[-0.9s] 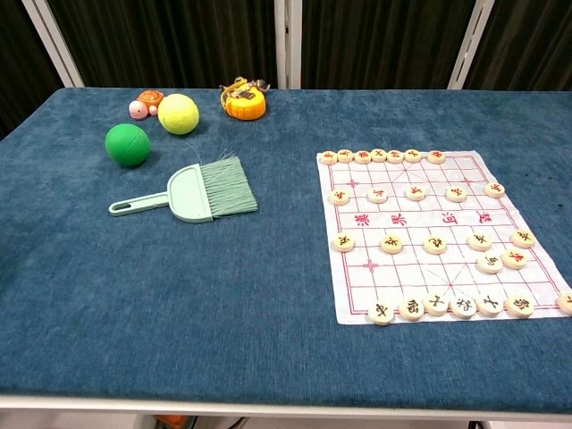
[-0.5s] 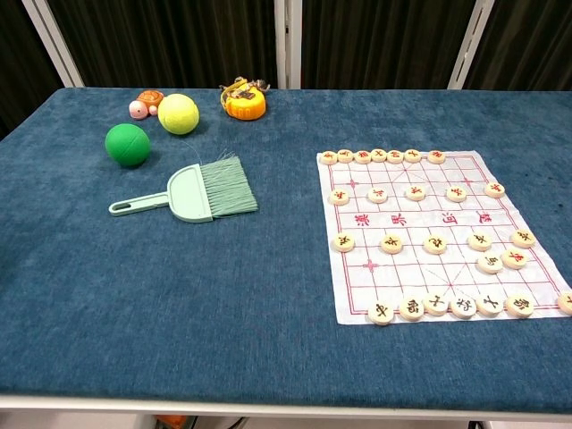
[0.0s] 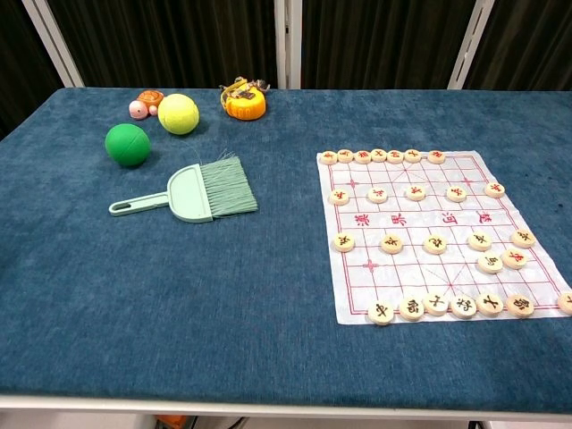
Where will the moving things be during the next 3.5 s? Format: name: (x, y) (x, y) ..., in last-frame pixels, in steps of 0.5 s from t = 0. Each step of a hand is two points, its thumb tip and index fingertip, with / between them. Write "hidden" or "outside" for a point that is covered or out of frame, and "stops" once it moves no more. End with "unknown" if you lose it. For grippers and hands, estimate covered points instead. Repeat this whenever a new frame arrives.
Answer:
round wooden xiangqi piece with black chariot character: (381, 312) (381, 312) (381, 312) (381, 312) (381, 311) (380, 298) (375, 263) (374, 260)
five-fingered robot hand: outside (462, 318)/(397, 214) (419, 325)/(371, 260) (395, 330)/(362, 290) (391, 325)/(366, 297) (390, 311)/(368, 286) (383, 277)/(365, 251) (380, 273)/(364, 248)

